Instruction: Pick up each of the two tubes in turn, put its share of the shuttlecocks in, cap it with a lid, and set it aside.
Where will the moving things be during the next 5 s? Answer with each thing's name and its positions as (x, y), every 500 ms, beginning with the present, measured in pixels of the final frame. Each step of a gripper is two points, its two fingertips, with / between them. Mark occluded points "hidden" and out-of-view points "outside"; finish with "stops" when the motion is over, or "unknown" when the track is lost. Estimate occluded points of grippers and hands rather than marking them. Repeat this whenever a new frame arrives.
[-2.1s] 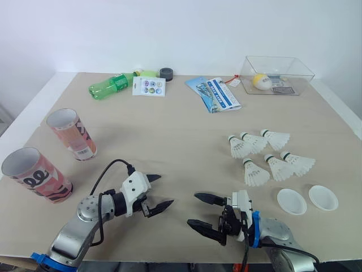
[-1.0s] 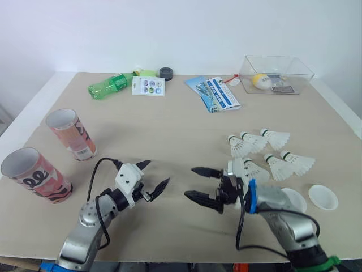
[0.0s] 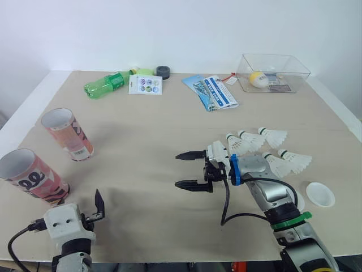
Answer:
pink tube with black lettering: (34, 177) (33, 178) (31, 179) (34, 176) (33, 177) (36, 176) (73, 171) (140, 162) (170, 157) (180, 159) (189, 160)
white shuttlecock: hidden hidden hidden hidden hidden hidden (252, 169) hidden hidden hidden (265, 175)
white shuttlecock: (235, 145) (235, 145) (235, 145) (235, 145) (235, 145) (235, 145) (238, 146) (243, 147) (246, 148) (247, 148) (249, 149)
white shuttlecock: (275, 165) (275, 165) (275, 165) (275, 165) (275, 165) (275, 165) (279, 166) (285, 169) (289, 171) stops
left gripper: (62, 196)/(97, 189) (47, 189)/(81, 184) (31, 183)/(64, 179) (38, 181)/(70, 179) (38, 182)/(70, 180) (41, 181)/(72, 180) (74, 178)/(99, 183) (131, 171)/(145, 186) (154, 168)/(160, 185) (163, 170)/(169, 187) (171, 172)/(177, 188)
right gripper: (175, 157)/(175, 184) (174, 157)/(173, 184) (173, 157)/(172, 184) (174, 158)/(173, 185) (174, 158)/(173, 185) (175, 159)/(173, 186) (182, 156)/(178, 182) (203, 151)/(193, 173) (225, 154)/(209, 171) (245, 164)/(224, 172) (264, 174)/(239, 173)

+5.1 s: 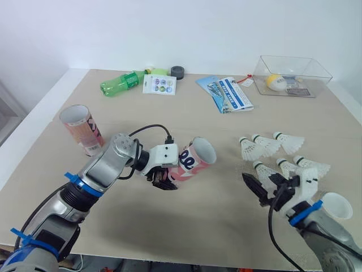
pink tube with black lettering: (191, 160) (191, 159) (191, 158) (191, 158) (192, 156) (195, 152) (194, 150) (192, 148) stops
white shuttlecock: (265, 175) (257, 159) (249, 144) (240, 129) (221, 134) hidden hidden hidden hidden hidden hidden
white shuttlecock: (249, 149) (247, 149) (245, 149) (243, 148) (243, 148) (244, 147) (242, 146) (239, 145) (238, 145) (236, 142) (232, 137)
left gripper: (173, 172)/(178, 189) (173, 171)/(178, 188) (173, 170)/(178, 187) (173, 169)/(178, 186) (174, 167)/(179, 183) (177, 164)/(182, 180) (176, 161)/(181, 177) (175, 158)/(179, 174) stops
right gripper: (268, 176)/(242, 173) (262, 164)/(243, 163) (255, 152)/(243, 153) (249, 141)/(244, 143) (235, 139)/(228, 145) (225, 120)/(222, 152) (230, 125)/(219, 151) (238, 139)/(216, 148) (236, 139)/(214, 144) (232, 139)/(220, 143) (229, 140)/(223, 142)

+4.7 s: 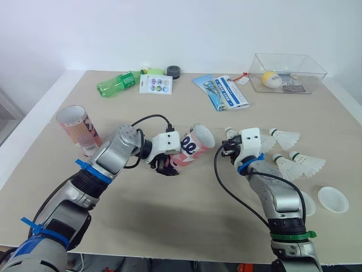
pink tube with black lettering: (191, 147) (191, 147) (192, 147) (192, 144) (192, 144) (193, 144) (200, 148) (207, 153) (214, 158) (217, 162) (216, 162)
white shuttlecock: (235, 139) (229, 135) (237, 113) (226, 115) (213, 122) (204, 129) hidden hidden hidden hidden hidden
white shuttlecock: (287, 167) (287, 167) (287, 167) (287, 167) (290, 168) (290, 168) (291, 169) (292, 169) (294, 170) (290, 168) (288, 166)
left gripper: (174, 158)/(179, 174) (174, 158)/(179, 174) (175, 157)/(180, 173) (175, 155)/(180, 171) (176, 155)/(181, 171) (177, 155)/(182, 172) (183, 158)/(187, 175) (189, 161)/(192, 178) (195, 164)/(197, 181) (197, 169)/(199, 186) (196, 168)/(198, 186)
right gripper: (229, 140)/(223, 143) (228, 139)/(223, 142) (242, 122)/(237, 125) (240, 124)/(235, 127) (228, 128)/(221, 133) (217, 131)/(213, 138) (243, 148)/(233, 155) (270, 164)/(254, 172) (297, 181)/(274, 189) (295, 172)/(271, 177) (289, 170)/(273, 173)

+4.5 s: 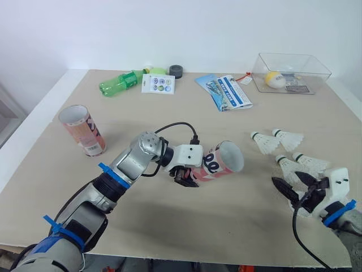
pink tube with black lettering: (217, 162) (216, 162) (215, 161) (215, 160) (214, 156) (214, 153) (214, 153) (215, 154) (215, 153) (215, 152) (214, 150)
white shuttlecock: (290, 168) (288, 166) (286, 164) (284, 151) (278, 127) (244, 133) (225, 143) (224, 148) (224, 147) (223, 146) (222, 144)
left gripper: (197, 169)/(199, 186) (196, 168)/(198, 186) (196, 168)/(198, 185) (195, 168)/(198, 185) (195, 167)/(199, 184) (195, 164)/(199, 181) (195, 164)/(199, 181) (195, 163)/(197, 180) stops
right gripper: (295, 172)/(271, 177) (289, 170)/(273, 173) (284, 167)/(275, 169) (281, 156)/(276, 156) (275, 136)/(270, 138) (248, 139)/(242, 144) (237, 116)/(235, 147) (230, 128)/(230, 139) (225, 133)/(227, 139) (221, 133)/(226, 142) (218, 133)/(225, 145)

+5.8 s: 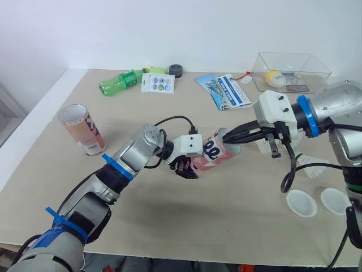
pink tube with black lettering: (215, 151) (213, 150) (215, 158) (217, 163) (220, 164) (219, 165) (219, 166) (221, 164) (224, 162) stops
white shuttlecock: (223, 145) (221, 143) (220, 150) (220, 155) (223, 156) (221, 156) (221, 157) (223, 156) (227, 153) hidden hidden
white round lid: (302, 203) (302, 203) (301, 202) (300, 201) (300, 201) (297, 199) (290, 192) (274, 154) (243, 133) (229, 140) (230, 145)
left gripper: (195, 162)/(199, 178) (196, 162)/(201, 177) (204, 166)/(211, 184) (210, 169)/(218, 188) (213, 170)/(221, 189) (212, 172)/(220, 191) (212, 174)/(220, 192) (214, 172)/(221, 191) (216, 170)/(223, 188) stops
right gripper: (222, 138)/(223, 142) (235, 128)/(235, 131) (273, 167)/(269, 182) (295, 194)/(290, 213) (294, 202)/(291, 214) (292, 207)/(290, 211) (287, 198)/(285, 202) (276, 162)/(274, 166) (249, 142)/(249, 147) (236, 147)/(237, 152) (238, 152)/(238, 158)

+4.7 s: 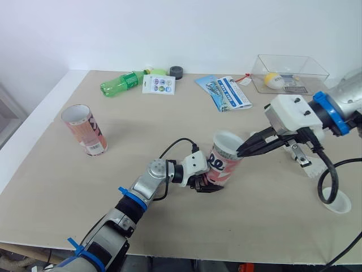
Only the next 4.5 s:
pink tube with black lettering: (225, 160) (225, 160) (225, 160) (224, 160) (223, 160) (220, 160) (217, 160) (217, 161) (216, 162) (213, 161)
white round lid: (230, 144) (231, 146) (230, 147) (229, 146) (228, 146) (224, 146) (221, 147) (220, 147) (221, 149) (217, 147)
left gripper: (217, 169)/(224, 188) (217, 169)/(224, 188) (217, 169)/(223, 188) (217, 169)/(223, 188) (216, 169)/(223, 188) (214, 168)/(221, 187) (212, 168)/(219, 187) (211, 168)/(218, 186) (209, 167)/(217, 189) (194, 164)/(200, 188)
right gripper: (236, 150)/(237, 155) (238, 154)/(239, 159) (238, 155)/(239, 160) (234, 142)/(239, 155) (219, 141)/(220, 144) (215, 142)/(216, 145) (211, 143)/(211, 146) (208, 142)/(209, 145) (244, 136)/(243, 152) (228, 166)/(221, 188)

